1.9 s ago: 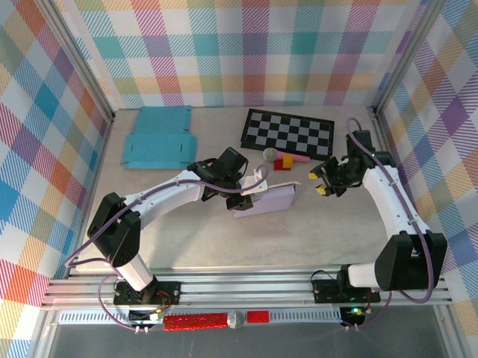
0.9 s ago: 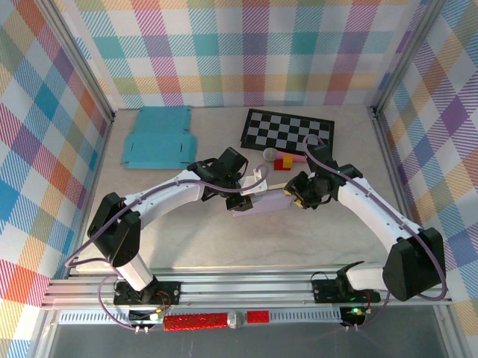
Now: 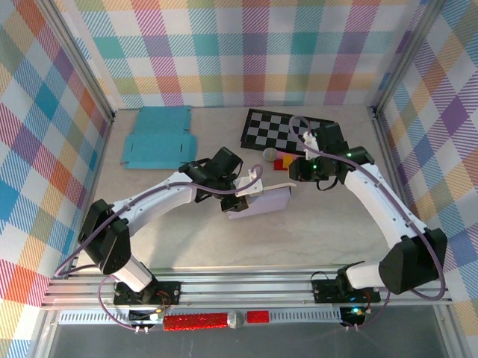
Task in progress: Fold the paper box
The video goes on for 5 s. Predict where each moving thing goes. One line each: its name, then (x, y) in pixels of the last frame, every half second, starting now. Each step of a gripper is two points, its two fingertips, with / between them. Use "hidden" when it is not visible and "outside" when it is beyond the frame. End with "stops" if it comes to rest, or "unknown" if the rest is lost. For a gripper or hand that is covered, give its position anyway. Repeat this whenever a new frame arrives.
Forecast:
lavender paper box: (259, 203) (250, 209) (250, 209) (250, 209) (250, 209) (250, 209) (252, 208) (252, 206) stops
robot's left gripper: (245, 198)/(246, 204) (236, 204)/(237, 210) (236, 203)/(237, 210) (236, 204)/(237, 210) (236, 204)/(237, 210) (236, 204)/(237, 210) (237, 204)/(239, 210) (239, 202)/(240, 208) (236, 194)/(241, 204) (231, 191)/(239, 205) (224, 187)/(233, 197)
robot's right gripper: (290, 173)/(296, 173) (282, 182)/(291, 180) (279, 189)/(287, 186) (277, 193)/(283, 192) (282, 194)/(285, 193) (283, 192)/(283, 192) stops

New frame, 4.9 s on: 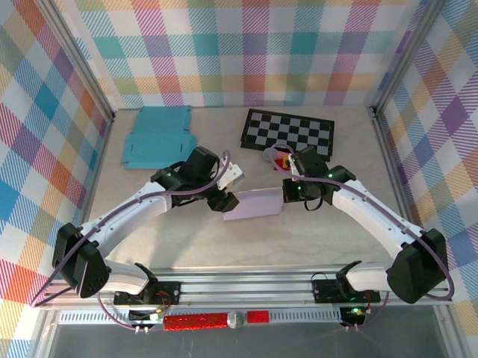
robot's left gripper: (227, 188)/(236, 201) (215, 193)/(223, 199) (218, 200)/(224, 205) (219, 202)/(222, 204) (221, 202)/(221, 202) (224, 201)/(224, 201) stops

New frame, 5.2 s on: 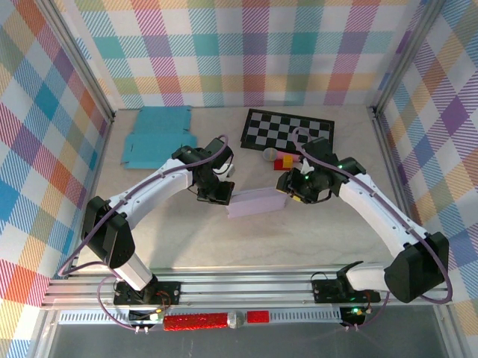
lavender paper box: (256, 202) (258, 201) (258, 201) (258, 201) (258, 201) (258, 201) (258, 201) (258, 201) (270, 200) (279, 211) (279, 211)
robot's left gripper: (226, 204)/(226, 204) (227, 203)/(227, 203) (227, 203)/(227, 203) (226, 203)/(230, 203) (219, 192)/(228, 189) (222, 198)/(229, 195) (225, 199)/(229, 197) (227, 199)/(229, 199) (241, 203)/(242, 203) (249, 221)/(255, 221) (241, 216)/(250, 213)
robot's right gripper: (279, 189)/(290, 195) (284, 182)/(291, 197) (284, 183)/(289, 195) (284, 188)/(288, 196) (284, 188)/(288, 196) (283, 188)/(288, 196) (284, 189)/(288, 197) (284, 190)/(288, 198) (299, 195)/(302, 201) (310, 216)/(316, 223) (303, 209)/(314, 218)

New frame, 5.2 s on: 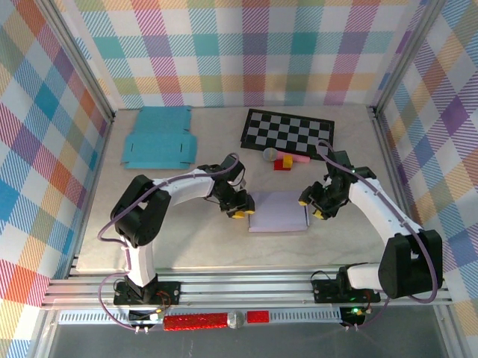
lavender paper box: (279, 211) (301, 206) (316, 203) (324, 202) stops
teal paper box blank: (160, 139) (160, 139) (160, 139) (160, 139) (160, 139) (167, 142) (188, 152) (199, 157) (199, 157) (199, 157) (199, 153)
robot's left gripper: (244, 216)/(253, 213) (271, 213)/(274, 212) (298, 206)/(302, 204) (267, 190)/(275, 186) (176, 157)/(181, 151) (178, 164)/(180, 159) (214, 177)/(216, 172) (202, 170)/(205, 160) (182, 199)/(183, 188) (183, 197)/(183, 187) (185, 190)/(185, 184)
robot's right gripper: (302, 204)/(313, 212) (307, 188)/(317, 196) (315, 180)/(326, 189) (312, 179)/(323, 188) (293, 175)/(304, 181) (292, 175)/(303, 182) (289, 176)/(299, 183) (284, 182)/(294, 189) (277, 181)/(285, 189) stops

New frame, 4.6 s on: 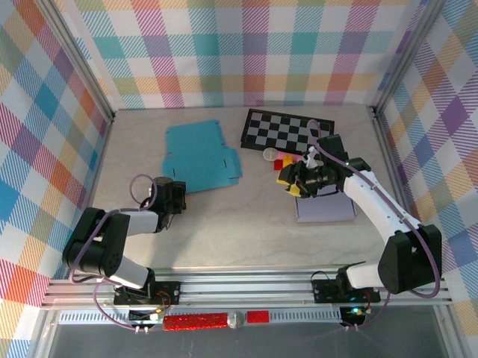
teal paper box blank: (199, 157) (199, 152) (199, 147) (204, 145) (213, 147) (213, 147) (212, 147) (210, 147) (209, 144) (207, 141) (215, 147)
robot's left gripper: (184, 196)/(184, 186) (186, 189)/(186, 185) (184, 178)/(184, 178) (190, 165)/(190, 165) (201, 168)/(201, 168) (200, 167)/(200, 167) (199, 168)/(199, 168) (199, 167)/(199, 167) (198, 168)/(198, 168) (199, 172)/(196, 163) (151, 162)/(155, 147)
robot's right gripper: (277, 181)/(285, 189) (278, 181)/(286, 189) (277, 181)/(285, 189) (245, 171)/(251, 181) (222, 164)/(227, 174) (218, 160)/(220, 165) (221, 162)/(225, 172) (216, 159)/(220, 167) (217, 159)/(217, 162) (215, 157)/(215, 157) (220, 135)/(220, 135)

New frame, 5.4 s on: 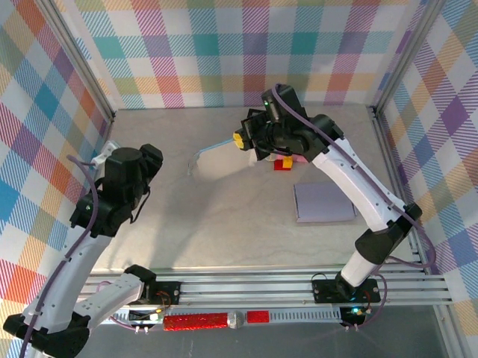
teal paper box blank: (226, 157) (234, 190) (236, 196) (238, 192) (242, 190) stops
robot's left gripper: (142, 165)/(152, 151) (159, 166)/(169, 154) (169, 171)/(178, 161) (165, 184)/(172, 176) (172, 195)/(176, 192) (185, 200)/(191, 197) (193, 209)/(200, 208) (197, 207)/(204, 208) (200, 205)/(204, 206) (198, 200)/(204, 201) (203, 199)/(209, 200)
robot's right gripper: (236, 139)/(236, 139) (227, 147)/(227, 148) (230, 166)/(230, 167) (225, 161)/(225, 161) (229, 169)/(229, 169) (228, 170)/(228, 170) (228, 169)/(228, 169) (228, 169)/(228, 169) (225, 166)/(225, 167) stops

